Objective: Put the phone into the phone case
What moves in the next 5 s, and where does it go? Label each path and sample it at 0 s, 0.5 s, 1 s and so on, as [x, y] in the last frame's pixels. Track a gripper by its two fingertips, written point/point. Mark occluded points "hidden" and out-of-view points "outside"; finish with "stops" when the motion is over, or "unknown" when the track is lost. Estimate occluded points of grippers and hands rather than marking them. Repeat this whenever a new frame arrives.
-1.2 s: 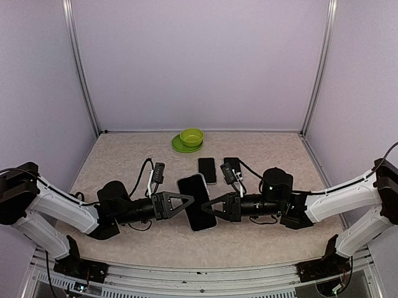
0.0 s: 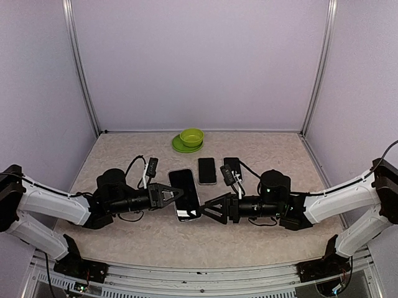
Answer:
black phone in clear case: [185, 195] [181, 178] [180, 172] [181, 170] [181, 168] [181, 167] [181, 169] stops
robot's left gripper: [181, 192]/[182, 192] [176, 174]/[177, 173] [177, 170]/[179, 169] [175, 165]/[177, 164] [177, 166]/[179, 165] [179, 166]/[181, 164] [176, 169]/[180, 167] [173, 168]/[181, 162] [159, 171]/[171, 162] [156, 163]/[174, 158] [129, 172]/[149, 169]
robot's right gripper: [199, 209]/[205, 205] [209, 204]/[219, 197] [217, 205]/[228, 197] [218, 210]/[229, 202] [218, 212]/[229, 204] [217, 212]/[229, 205] [217, 213]/[228, 205] [216, 212]/[228, 204] [221, 202]/[237, 196] [242, 189]/[263, 184] [267, 181]/[289, 177]

